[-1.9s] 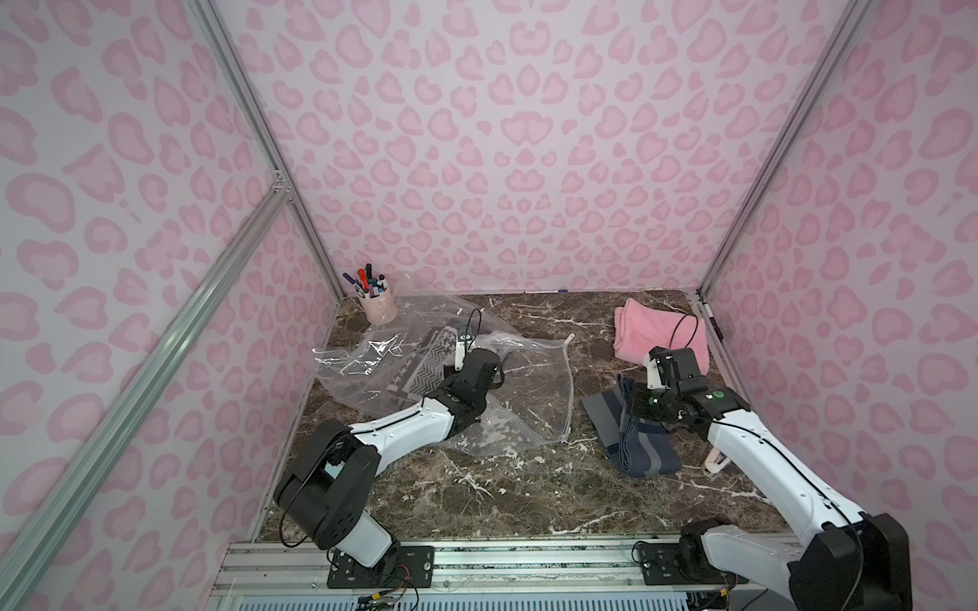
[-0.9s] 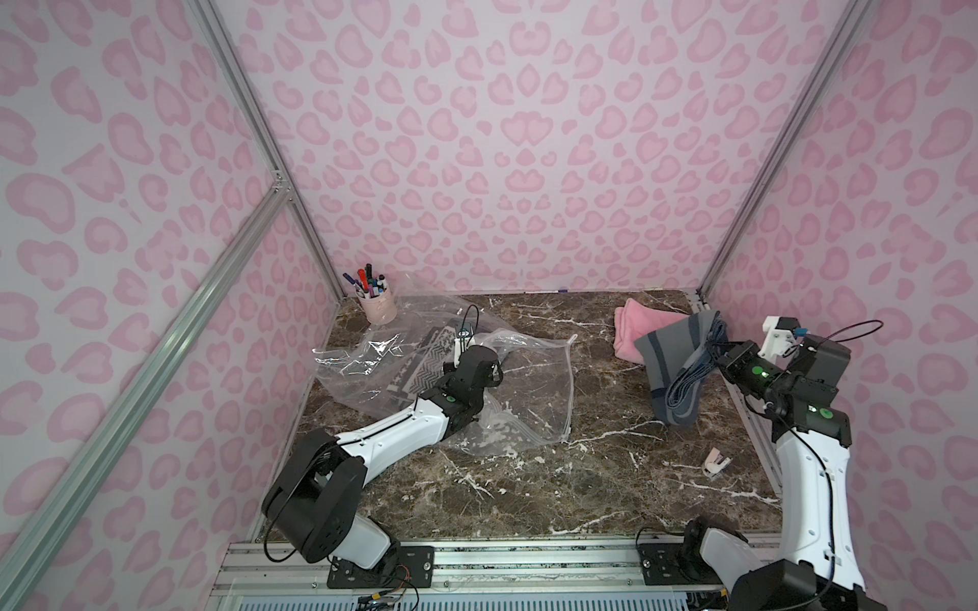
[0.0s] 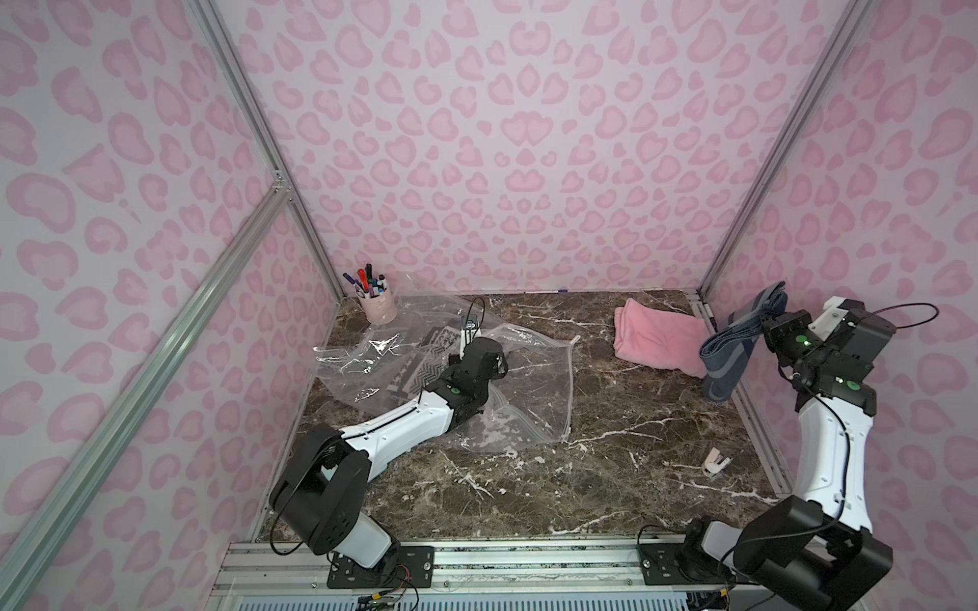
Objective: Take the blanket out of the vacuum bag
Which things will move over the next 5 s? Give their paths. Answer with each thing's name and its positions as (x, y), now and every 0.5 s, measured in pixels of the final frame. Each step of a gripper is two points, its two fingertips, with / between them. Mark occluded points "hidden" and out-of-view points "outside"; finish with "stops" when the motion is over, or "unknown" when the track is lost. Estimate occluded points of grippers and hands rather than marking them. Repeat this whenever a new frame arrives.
navy plaid blanket: (738, 342) (732, 335) (712, 334) (695, 329) (679, 327) (671, 329) (662, 337) stops
robot's left gripper: (476, 346)/(476, 346) (481, 343)/(481, 343) (484, 344)/(484, 344) (474, 352)/(474, 352) (473, 352)/(473, 352) (475, 354)/(475, 354) (480, 354)/(480, 354) (483, 355)/(483, 355) (495, 343)/(495, 343) stops
robot's right gripper: (763, 311)/(763, 314) (757, 302)/(757, 305) (724, 295)/(725, 297) (698, 288)/(699, 290) (681, 284)/(683, 286) (661, 292)/(663, 293) (601, 287)/(616, 298) (626, 305)/(643, 321) (636, 304)/(657, 318) (617, 341)/(643, 346) (555, 392)/(578, 397)

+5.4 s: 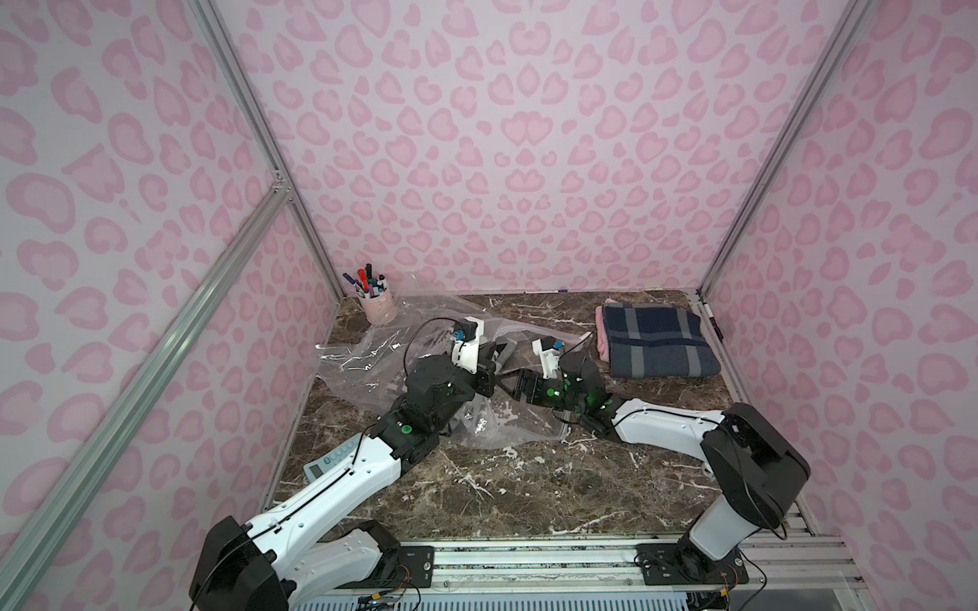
black and white houndstooth blanket: (446, 367) (446, 367) (446, 367) (446, 367) (446, 367) (446, 367) (446, 367) (446, 367) (455, 371) (475, 380) (509, 390)
robot's left gripper: (496, 344)/(496, 344) (495, 351)/(495, 351) (490, 349)/(490, 349) (490, 352)/(490, 352) (492, 355)/(492, 355) (492, 355)/(492, 355) (493, 355)/(493, 355) (493, 357)/(493, 357) (487, 351)/(487, 351) (475, 344)/(475, 344) (471, 354)/(471, 354)
robot's right gripper: (496, 380)/(516, 385) (477, 388)/(495, 397) (461, 385)/(478, 395) (456, 384)/(474, 394) (460, 374)/(477, 385) (452, 377)/(468, 389) (448, 377)/(462, 386) (450, 379)/(454, 381) (454, 377)/(455, 378) (470, 390)/(471, 391) (528, 383)/(530, 384)

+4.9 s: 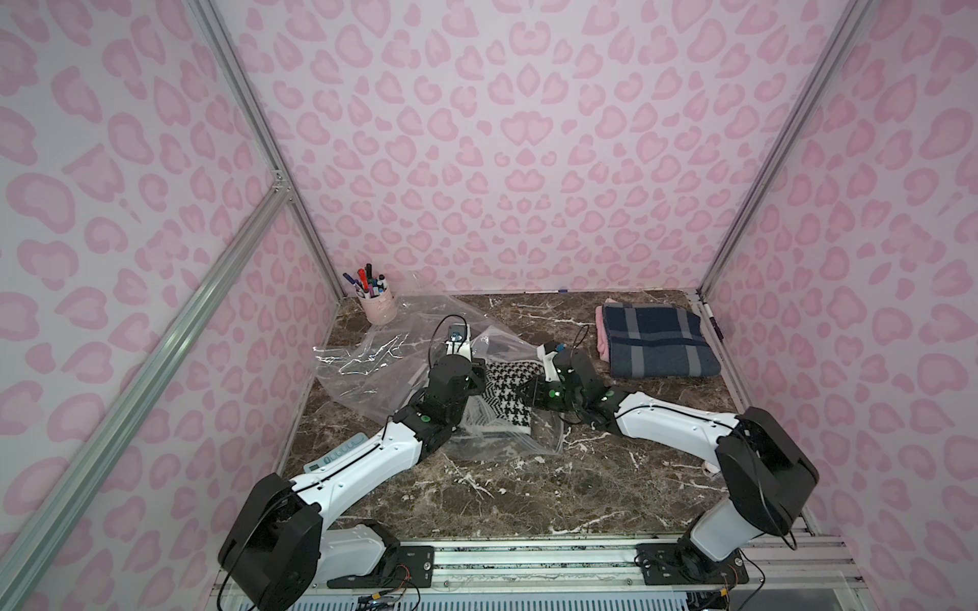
black and white houndstooth blanket: (501, 393) (541, 379) (577, 399) (613, 419) (616, 432) (614, 432) (619, 432) (619, 432) (619, 432) (617, 432) (610, 432)
robot's left gripper: (471, 351)/(471, 351) (476, 360)/(476, 360) (469, 357)/(469, 357) (469, 357)/(469, 357) (471, 356)/(471, 356) (463, 337)/(463, 337) (442, 336)/(442, 336) stops
robot's right gripper: (517, 389)/(518, 390) (569, 362)/(571, 363) (627, 353)/(628, 354) (623, 423)/(625, 424) (622, 452)/(632, 461) (610, 431)/(645, 454) (558, 433)/(598, 423) (581, 451)/(618, 435) (577, 451)/(613, 435) (577, 449)/(612, 433) (589, 437)/(590, 437)

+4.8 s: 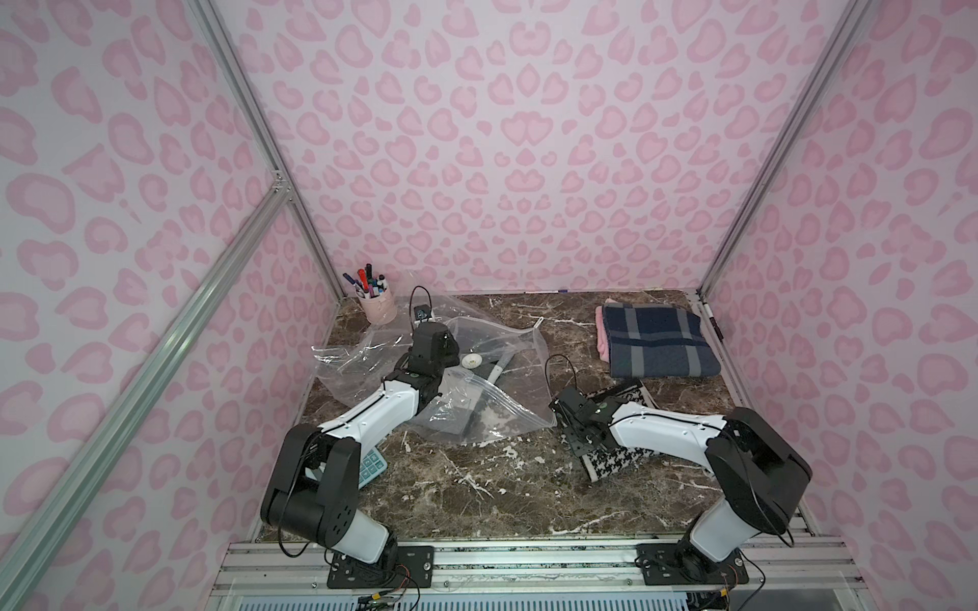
black and white houndstooth blanket: (613, 429) (607, 435) (604, 429) (643, 394) (699, 368) (732, 350) (739, 334) (711, 319) (685, 327) (671, 328) (663, 328)
robot's right gripper: (578, 441)/(599, 431) (576, 443)/(579, 443) (582, 426)/(584, 426) (640, 381)/(642, 382) (704, 357)/(705, 360) (742, 337)/(744, 340) (750, 314)/(752, 317) (718, 291)/(720, 293) (677, 309)/(679, 311) (652, 318)/(654, 320) (643, 322)/(645, 324)

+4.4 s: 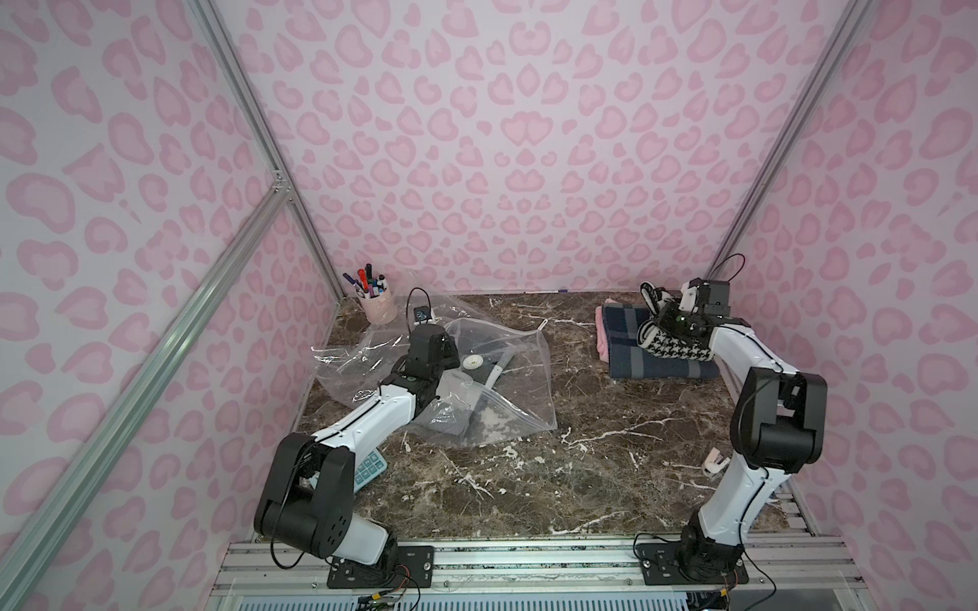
black and white houndstooth blanket: (672, 328) (664, 328) (655, 328) stops
robot's left gripper: (442, 341)/(442, 341) (442, 341)/(442, 341) (443, 341)/(443, 341) (445, 342)/(445, 342) (446, 342)/(446, 342) (451, 342)/(451, 342) (455, 328)/(455, 328) (471, 314)/(471, 314) (475, 316)/(475, 316) (473, 323)/(473, 323) (474, 330)/(474, 330)
robot's right gripper: (654, 317)/(657, 319) (643, 322)/(646, 323) (628, 320)/(636, 325) (611, 310)/(628, 318) (602, 315)/(613, 325) (631, 311)/(646, 321) (642, 307)/(656, 317) (618, 293)/(634, 299) (560, 360)/(575, 361) (515, 379)/(533, 384) (494, 399)/(511, 406)

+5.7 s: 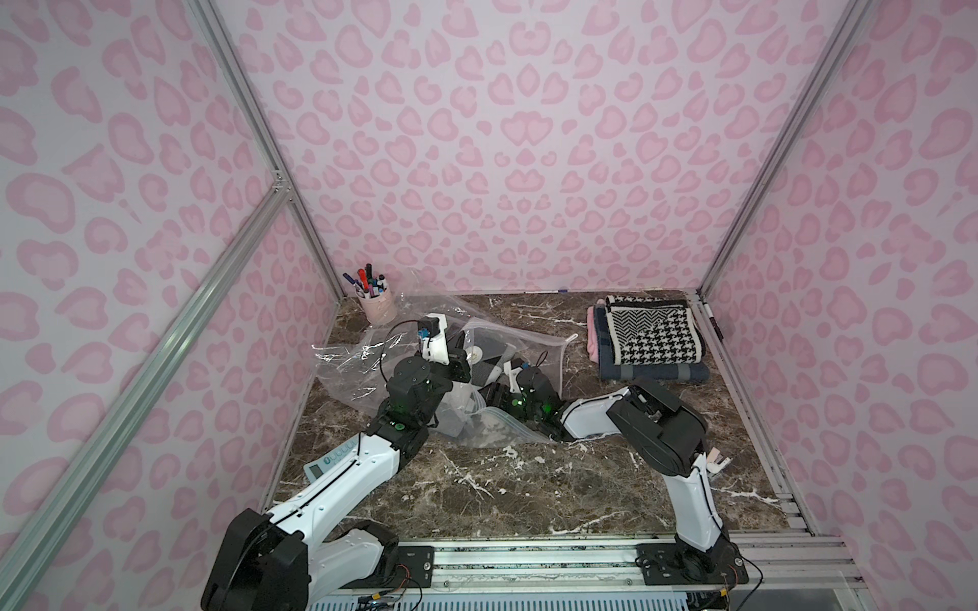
grey and white checked blanket: (463, 390) (463, 390) (463, 390) (465, 395) (466, 405) (466, 410) (471, 410) (487, 406) (532, 382) (590, 371) (656, 365)
robot's left gripper: (463, 333)/(463, 333) (461, 336)/(461, 336) (461, 337)/(461, 337) (460, 337)/(460, 337) (454, 349)/(454, 349) (452, 354)/(452, 354) stops
robot's right gripper: (472, 396)/(487, 405) (467, 391)/(481, 402) (467, 390)/(474, 398) (483, 399)/(484, 399) (484, 399)/(486, 400) (477, 393)/(478, 394) (481, 386)/(482, 386) (498, 375)/(499, 376) (544, 353)/(546, 354) (618, 340)/(619, 341) (672, 336)/(674, 337)

